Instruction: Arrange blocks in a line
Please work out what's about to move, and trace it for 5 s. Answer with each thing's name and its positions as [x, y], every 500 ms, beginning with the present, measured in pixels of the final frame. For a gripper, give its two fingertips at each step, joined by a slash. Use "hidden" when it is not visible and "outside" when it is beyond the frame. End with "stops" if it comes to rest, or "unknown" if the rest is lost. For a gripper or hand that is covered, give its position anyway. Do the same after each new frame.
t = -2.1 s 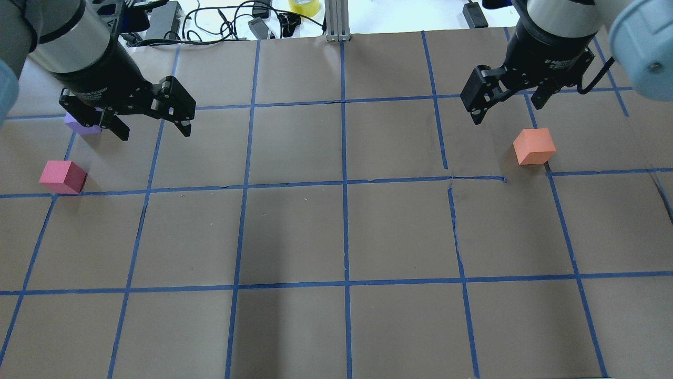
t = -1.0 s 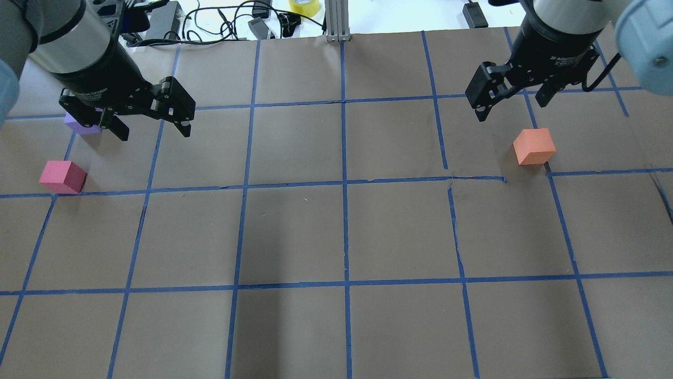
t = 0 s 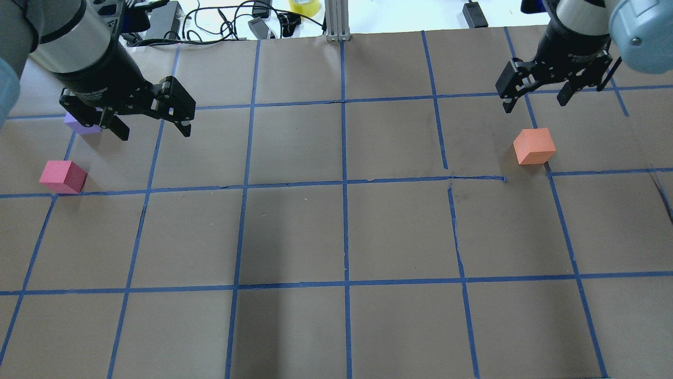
orange block: [534, 146] [534, 146] [534, 146] [534, 146] [534, 146] [534, 146] [534, 146] [520, 140] [460, 128] [367, 138] [334, 149]
robot's right gripper: [510, 108]/[560, 102] [538, 105]/[582, 97] [533, 107]/[576, 100] [525, 116]/[566, 110] [520, 124]/[559, 118] [515, 134]/[552, 129] [518, 143]/[553, 140] [519, 143]/[542, 141] [449, 122]/[473, 121] [348, 138]/[371, 139] [324, 147]/[346, 148]

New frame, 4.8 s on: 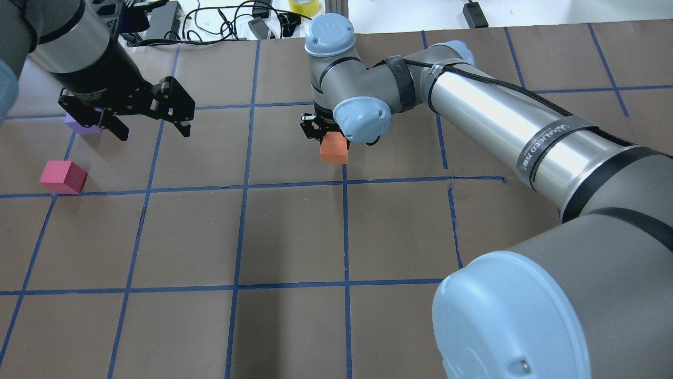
robot's left gripper: [130, 136]/[186, 132] [129, 136]/[186, 132] [127, 133]/[184, 129] [140, 138]/[195, 135] [160, 113]/[209, 106] [214, 108]/[257, 99] [258, 101]/[298, 93] [274, 104]/[312, 99] [300, 123]/[337, 119] [304, 145]/[341, 142] [307, 152]/[343, 150]
robot's right gripper: [326, 144]/[348, 146] [323, 151]/[345, 151] [324, 155]/[345, 155] [321, 155]/[343, 156] [320, 138]/[356, 140] [385, 114]/[426, 115] [443, 97]/[495, 94] [462, 91]/[523, 87] [473, 104]/[535, 98] stops

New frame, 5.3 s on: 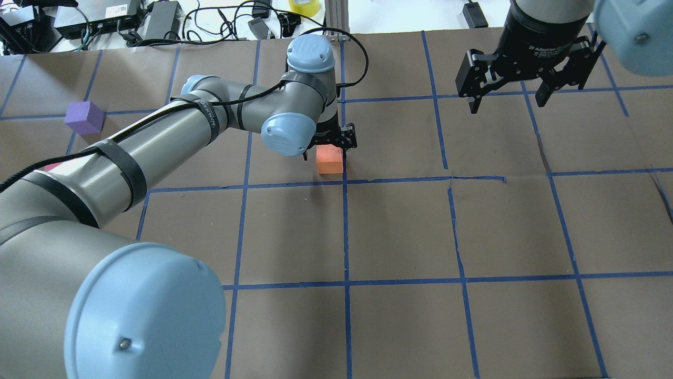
orange block: [329, 157] [329, 157] [329, 157] [316, 148] [270, 124] [177, 114] [107, 119] [75, 123] [68, 131] [74, 136] [74, 142]
robot's left gripper: [307, 156]/[343, 153] [309, 161]/[343, 158] [314, 159]/[342, 157] [316, 154]/[336, 152] [263, 123]/[285, 122] [164, 114]/[187, 115] [96, 113]/[118, 117] [66, 120]/[87, 123] [63, 130]/[83, 132] [68, 135]/[87, 137] [67, 141]/[86, 143]

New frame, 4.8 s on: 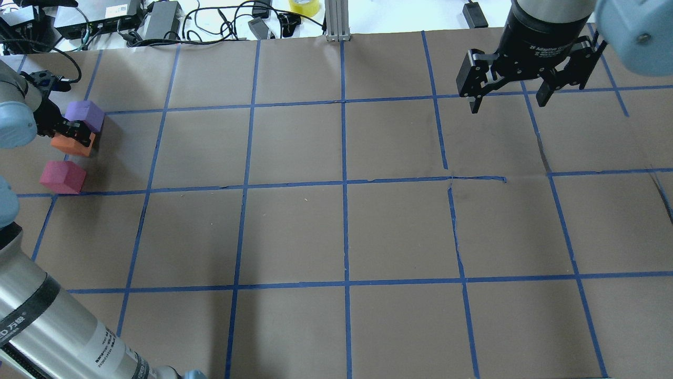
robot's left gripper: [68, 139]/[87, 141] [69, 142]/[87, 144] [66, 144]/[85, 145] [67, 147]/[85, 148] [71, 146]/[90, 147] [72, 147]/[90, 148] [67, 145]/[91, 146] [49, 136]/[82, 138] [5, 122]/[43, 122] outside/[8, 111] [18, 101]/[72, 102]

